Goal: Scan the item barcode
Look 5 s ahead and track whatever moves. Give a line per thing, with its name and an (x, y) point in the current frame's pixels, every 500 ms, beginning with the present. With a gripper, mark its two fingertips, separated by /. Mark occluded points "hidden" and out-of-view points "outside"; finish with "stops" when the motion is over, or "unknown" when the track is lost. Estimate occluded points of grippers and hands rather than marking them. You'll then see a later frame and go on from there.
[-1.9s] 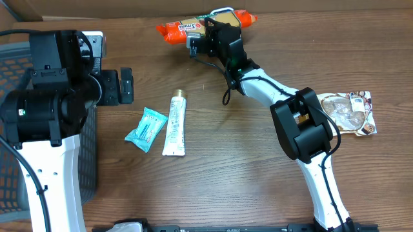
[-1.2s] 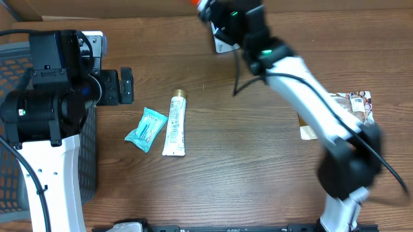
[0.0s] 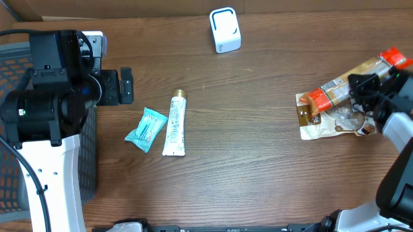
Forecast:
orange spaghetti pack: (356, 81) (341, 84) stops
white tube with gold cap: (176, 124) (176, 124) (176, 124) (176, 124) (176, 124) (176, 123) (184, 116) (218, 88) (241, 68) (243, 56) (241, 41)
robot's right gripper: (350, 76)/(352, 80) (349, 82)/(353, 93) (317, 74)/(330, 83) (214, 90)/(230, 89) (181, 115)/(195, 111) (174, 125)/(184, 123) (177, 124)/(178, 124) (220, 83)/(220, 83) (240, 74)/(240, 74) (239, 32)/(240, 32) (249, 15)/(249, 15)

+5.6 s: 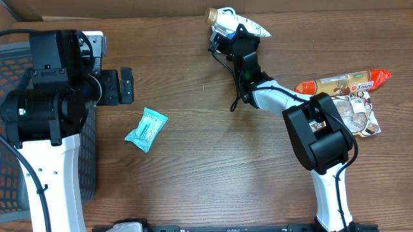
white tube with gold cap: (238, 24) (239, 23) (247, 3) (324, 50) (320, 76) (316, 102) (315, 108) stops
teal wipes packet: (146, 130) (146, 130) (146, 130) (146, 130) (146, 130) (146, 130) (146, 130) (146, 130) (146, 130) (152, 130) (181, 110)
robot's right gripper: (241, 26)/(241, 26) (244, 26)/(244, 26) (258, 29)/(258, 29) (321, 54)/(321, 54) (325, 96)/(330, 100) (292, 79)/(313, 90) (181, 93)/(201, 84) (156, 122)/(178, 116) (143, 126)/(164, 106) (153, 132)/(175, 114) (195, 106)/(220, 103)

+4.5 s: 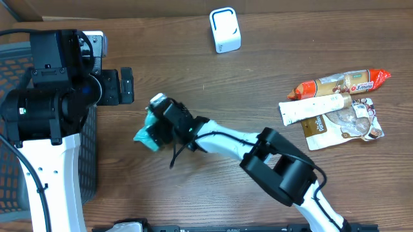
teal wipes packet: (152, 130) (181, 110) (181, 110) (181, 110) (181, 110) (181, 110) (181, 110) (179, 112) (177, 115) (200, 100) (223, 86)
robot's right gripper: (153, 132)/(175, 114) (195, 106)/(220, 103) (199, 109)/(223, 108) (215, 93)/(243, 93) (220, 100)/(247, 103) (203, 101)/(220, 99) (183, 90)/(199, 82) (173, 115)/(187, 106) (180, 115)/(183, 114) (206, 108)/(208, 107) (228, 88)/(229, 88)

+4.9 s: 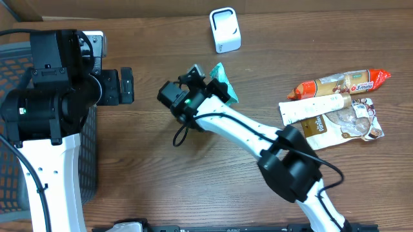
teal wipes packet: (223, 84) (223, 94) (223, 104) (223, 107) (223, 109) (226, 109) (228, 110) (228, 111) (225, 118) stops
robot's right gripper: (226, 88)/(227, 87) (227, 104)/(230, 99) (198, 135)/(209, 116) (219, 95)/(221, 94) (213, 110)/(223, 107) (218, 106)/(228, 103) (222, 98)/(222, 98) (214, 106)/(221, 102) (202, 130)/(214, 117) (234, 109)/(253, 104) (226, 116)/(241, 114)

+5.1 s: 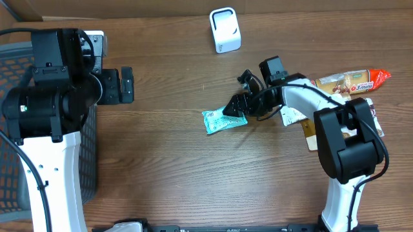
teal wipes packet: (225, 119) (216, 123) (223, 108) (233, 82) (231, 57) (226, 22) (231, 15) (232, 18) (232, 19) (268, 41) (303, 62)
robot's right gripper: (225, 115)/(238, 113) (225, 122)/(227, 122) (233, 111)/(233, 111) (250, 80)/(250, 80) (250, 62)/(250, 62) (244, 2)/(244, 2) (235, 14)/(235, 14) (235, 16)/(235, 16) (235, 17)/(235, 17) (227, 23)/(227, 23) (287, 57)/(287, 57)

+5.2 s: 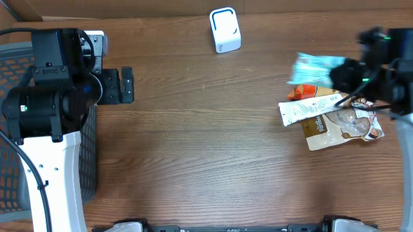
teal wipes packet: (318, 70) (321, 86) (324, 102) (326, 115) stops
robot's left gripper: (87, 81)/(130, 80) (87, 81)/(130, 80) (87, 81)/(130, 80) (88, 81)/(130, 80) (88, 81)/(130, 80) (88, 81)/(130, 80) (87, 81)/(130, 80) (87, 81)/(130, 80) (88, 81)/(130, 80) (88, 81)/(130, 80) (78, 75)/(124, 74)
robot's right gripper: (328, 73)/(328, 73) (340, 106)/(345, 109) (331, 100)/(351, 112) (321, 91)/(357, 90) (328, 101)/(367, 100) (323, 101)/(366, 91) (300, 128)/(336, 119) (301, 132)/(336, 126) stops

